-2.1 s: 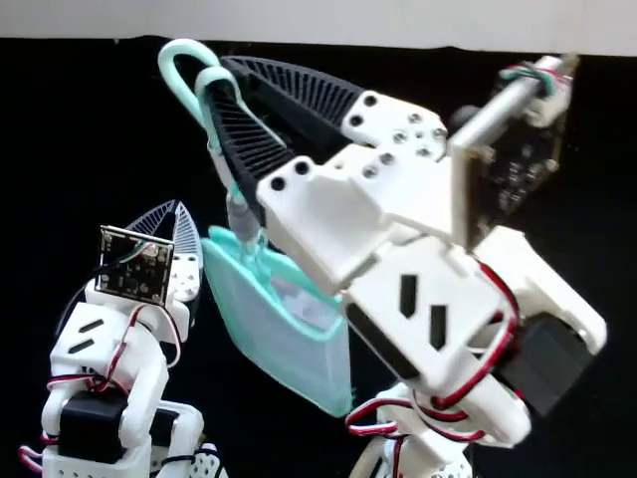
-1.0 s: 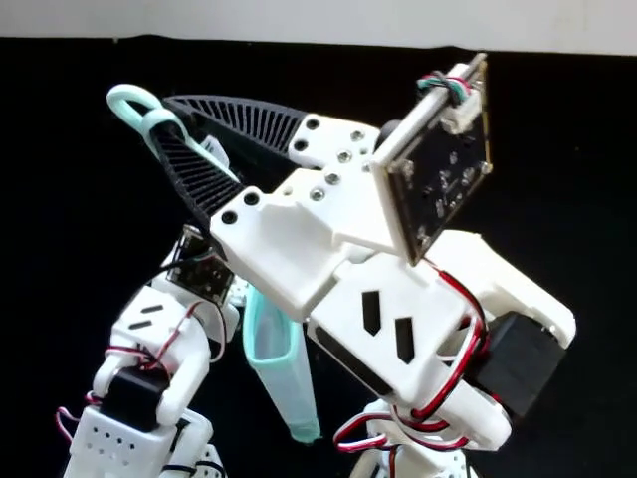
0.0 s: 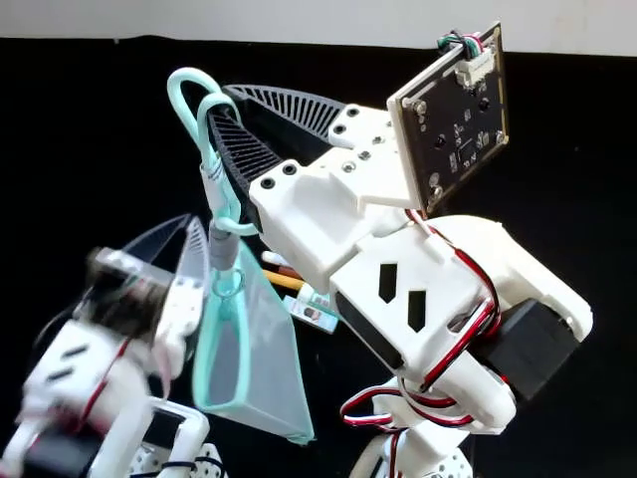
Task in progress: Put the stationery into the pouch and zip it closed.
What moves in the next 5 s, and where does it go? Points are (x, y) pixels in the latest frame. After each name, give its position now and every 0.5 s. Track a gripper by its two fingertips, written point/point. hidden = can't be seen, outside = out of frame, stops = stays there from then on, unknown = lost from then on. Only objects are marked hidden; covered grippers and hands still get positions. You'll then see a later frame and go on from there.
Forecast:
left gripper: (188, 214)/(196, 217) (167, 261)/(185, 265) (156, 286)/(189, 295) (148, 291)/(182, 299) (154, 293)/(188, 303) (183, 296)/(212, 308) (197, 299)/(221, 312) (198, 299)/(214, 308) (199, 298)/(208, 304) stops
right gripper: (212, 107)/(223, 87) (213, 106)/(224, 87) (222, 99)/(234, 80) (234, 92)/(246, 72) (234, 92)/(246, 72) (233, 92)/(245, 72) (237, 84)/(250, 65) (248, 61)/(261, 46) (259, 39)/(273, 27) (266, 20)/(280, 9) (271, 12)/(300, 1)

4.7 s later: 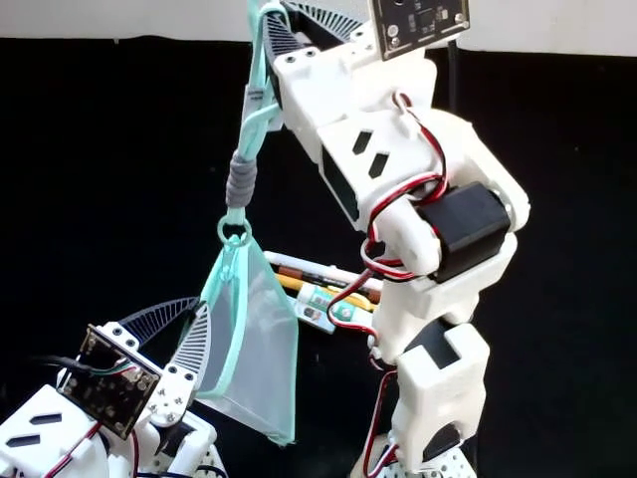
mint mesh zipper pouch: (249, 344) (249, 343) (250, 339) (231, 297) (255, 279) (269, 284) (269, 284) (266, 284) (264, 286) (255, 290) (246, 292)
left gripper: (199, 298)/(206, 303) (199, 298)/(206, 303) (206, 291)/(213, 296) (215, 262)/(223, 268) (246, 246)/(253, 253) (258, 256)/(265, 262) (258, 256)/(265, 262) (255, 255)/(262, 261) (242, 248)/(264, 265) (226, 240)/(256, 262) (205, 238)/(239, 260)
right gripper: (268, 13)/(282, 2) (273, 12)/(312, 0) (289, 44)/(371, 13) (308, 46)/(376, 28) (309, 75)/(366, 76) (304, 149)/(351, 136) (298, 195)/(337, 178) (298, 223)/(322, 209) (293, 224)/(307, 216) (284, 221)/(292, 214) (278, 220)/(286, 214)

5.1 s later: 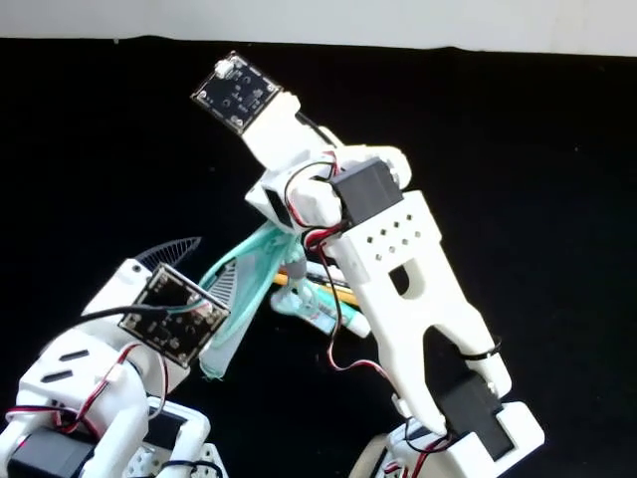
mint mesh zipper pouch: (244, 292) (240, 293) (234, 293) (218, 290) (195, 277) (196, 255) (211, 233) (223, 252) (212, 266) (201, 280) (191, 292)
left gripper: (201, 238)/(236, 260) (187, 249)/(225, 265) (175, 264)/(219, 268) (144, 278)/(195, 276) (131, 280)/(154, 281) (144, 248)/(156, 251) (173, 234)/(183, 238) (205, 245)/(214, 250) (193, 267)/(202, 273) (181, 289)/(190, 295) (168, 307)/(178, 313)
right gripper: (277, 220)/(285, 214) (279, 218)/(287, 212) (277, 217)/(286, 211) (273, 214)/(286, 205) (277, 215)/(304, 196) (281, 215)/(310, 195) (297, 207)/(326, 188) stops

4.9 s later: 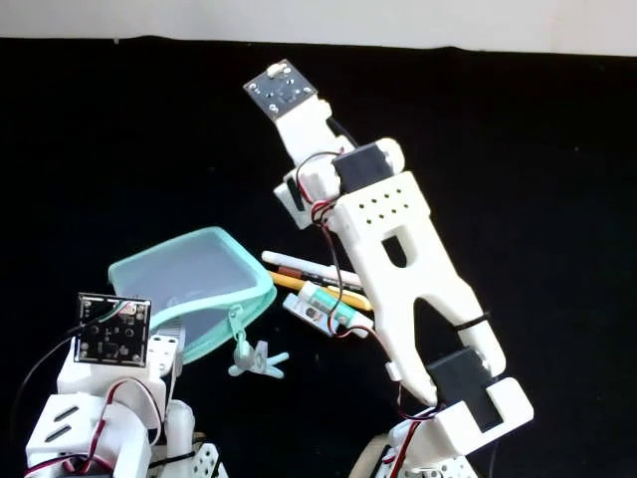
mint mesh zipper pouch: (192, 292) (185, 294) (174, 281) (119, 234) (134, 215) (141, 186) (178, 183) (212, 198) (209, 191) (195, 181) (183, 177)
left gripper: (171, 307)/(180, 313) (157, 307)/(167, 312) (121, 305)/(152, 310) (88, 282)/(101, 280) (103, 248)/(115, 247) (108, 210)/(119, 211) (142, 201)/(151, 204) (175, 209)/(184, 214) (172, 201)/(180, 206) (157, 191)/(165, 196) (143, 186)/(151, 191)
right gripper: (298, 207)/(327, 188) (298, 207)/(327, 188) (298, 207)/(327, 188) (298, 207)/(327, 188) (298, 207)/(327, 188) (298, 207)/(327, 188) (298, 207)/(327, 188) (301, 217)/(330, 198) (319, 235)/(347, 217) (323, 259)/(349, 240) (311, 286)/(335, 264)

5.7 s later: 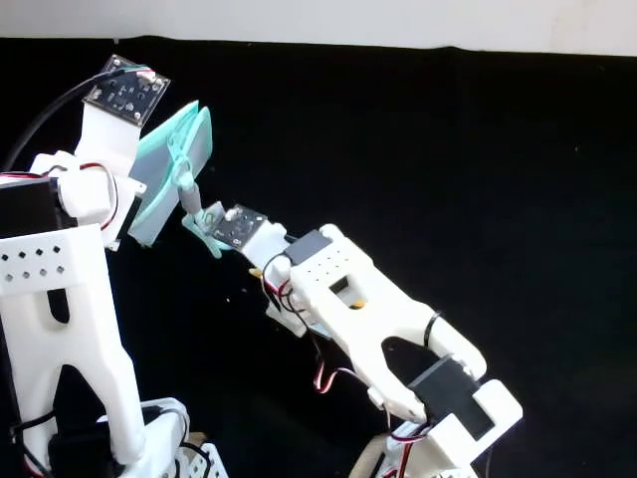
eraser in blue sleeve: (310, 314) (310, 314) (310, 314) hidden (301, 325) hidden hidden hidden hidden (293, 288) (290, 238)
right gripper: (296, 324)/(316, 299) (298, 324)/(317, 300) (298, 332)/(317, 308) (290, 334)/(311, 313) (285, 330)/(306, 313) (284, 330)/(302, 316) (282, 325)/(300, 312) (282, 318)/(300, 306) (282, 311)/(301, 301) (280, 289)/(302, 280) (277, 246)/(302, 236)

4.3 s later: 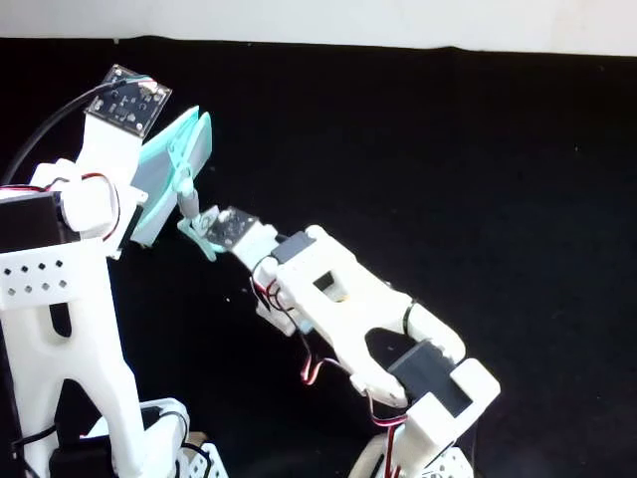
mint mesh zipper pouch: (167, 174) (167, 177) (167, 180) (167, 182) (180, 183) (194, 184) (195, 182) (189, 179) (182, 175) stops
eraser in blue sleeve: (295, 308) (292, 258) (289, 209) (286, 159) (252, 149) (218, 138) (198, 137) (189, 143) (179, 149) hidden hidden
left gripper: (125, 185)/(133, 190) (125, 188)/(133, 193) (125, 191)/(133, 196) (124, 194)/(132, 199) (140, 192)/(148, 197) (156, 190)/(164, 195) (157, 186)/(165, 191) (149, 181)/(157, 186) (140, 176)/(148, 181) stops
right gripper: (282, 307)/(302, 298) (279, 263)/(302, 254) (276, 220)/(302, 209) (273, 176)/(302, 165) (238, 165)/(267, 151) (203, 153)/(233, 136) (184, 152)/(213, 134) (175, 157)/(202, 141) (166, 162)/(192, 147) (169, 162)/(200, 142) (171, 162)/(207, 137)

